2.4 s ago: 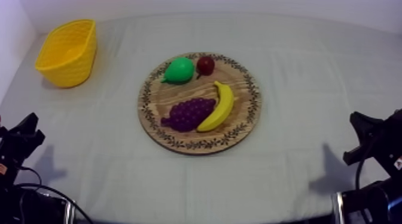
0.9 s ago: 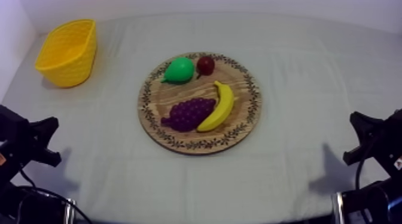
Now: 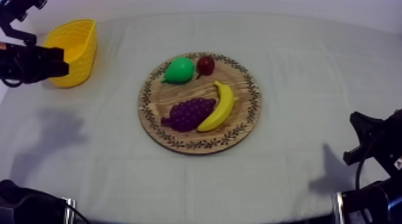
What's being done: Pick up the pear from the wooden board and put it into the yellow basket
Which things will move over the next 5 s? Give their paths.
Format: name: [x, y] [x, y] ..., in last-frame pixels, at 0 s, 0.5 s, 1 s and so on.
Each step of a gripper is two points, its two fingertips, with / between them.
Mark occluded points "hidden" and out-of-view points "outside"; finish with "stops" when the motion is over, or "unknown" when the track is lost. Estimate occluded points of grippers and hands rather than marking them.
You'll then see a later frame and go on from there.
robot's left gripper: [64, 75]/[64, 75] [106, 61]/[106, 61] [141, 51]/[141, 51] [151, 51]/[151, 51] [159, 46]/[159, 47] [159, 37]/[165, 53] [160, 39]/[171, 61] [164, 51]/[177, 77] [174, 59]/[188, 85] [173, 64]/[187, 85] [174, 70]/[185, 88]

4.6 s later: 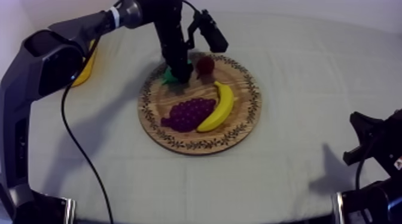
green toy pear: [178, 71] [179, 71] [185, 54] [158, 39] [120, 27] [84, 17] [70, 20] [57, 23] [56, 37] [63, 48] [76, 52]
robot's left gripper: [173, 65]/[186, 85] [174, 70]/[186, 87] [180, 52]/[193, 72] [174, 34]/[188, 57] [141, 23]/[157, 43] [70, 19]/[87, 31] [37, 24]/[56, 28] [39, 23]/[60, 21] [52, 45]/[71, 43] [57, 55]/[77, 53] [52, 54]/[78, 52]

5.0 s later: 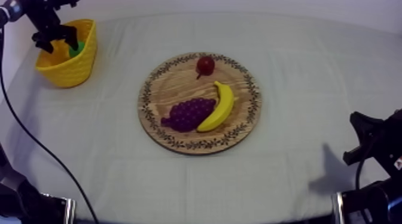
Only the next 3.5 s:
robot's left gripper: [51, 54]/[78, 52] [52, 43]/[73, 41] [49, 29]/[63, 27] [40, 27]/[50, 26] [29, 38]/[34, 37] [25, 73]/[25, 73] [33, 109]/[33, 109] [37, 122]/[37, 122]

